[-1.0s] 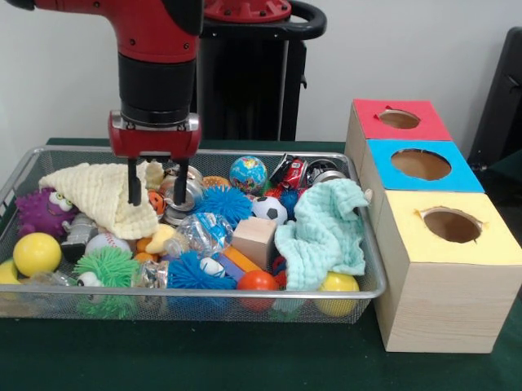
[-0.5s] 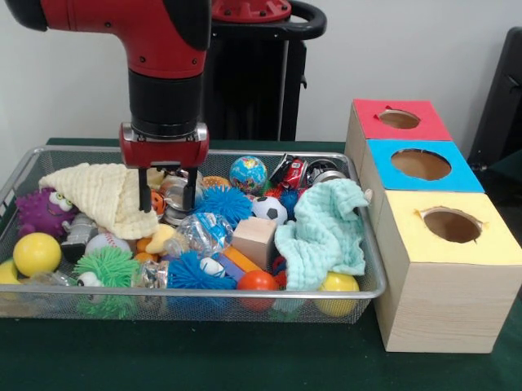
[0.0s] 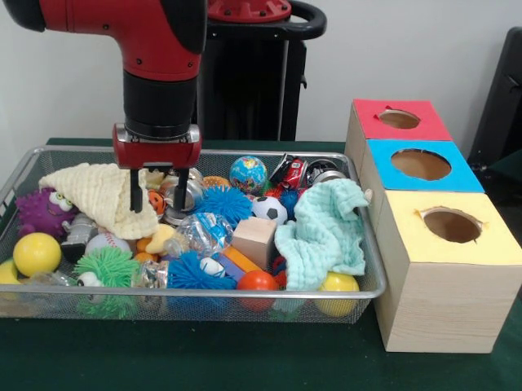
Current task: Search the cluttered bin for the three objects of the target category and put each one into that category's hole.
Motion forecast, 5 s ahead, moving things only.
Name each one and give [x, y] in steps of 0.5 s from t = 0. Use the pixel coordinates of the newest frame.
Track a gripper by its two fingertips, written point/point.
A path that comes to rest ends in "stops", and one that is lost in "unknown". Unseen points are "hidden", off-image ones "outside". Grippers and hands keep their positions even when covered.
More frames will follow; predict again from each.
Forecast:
pale yellow cloth: [108, 195] [108, 195] [108, 195] [107, 195] [105, 193] [102, 191] [104, 189] [106, 193] [105, 192] [125, 163] [155, 142]
gripper: [172, 210]/[141, 212] [163, 209]/[132, 210] [152, 208]/[121, 209] [141, 201]/[110, 202] [118, 194]/[87, 193] [114, 191]/[83, 190] [127, 190]/[99, 191] [131, 210]/[131, 210] [132, 208]/[132, 208] [147, 147]/[147, 147] [161, 103]/[161, 103]

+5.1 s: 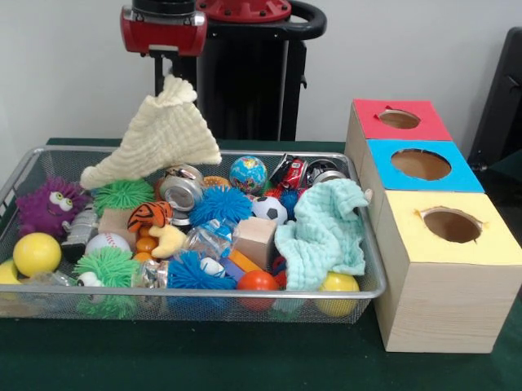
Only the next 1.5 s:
pale yellow cloth: [161, 138] [174, 128] [193, 108] [209, 94]
gripper: [165, 101]/[165, 101] [175, 97]/[175, 97] [192, 66]/[192, 66] [215, 39]/[215, 39]

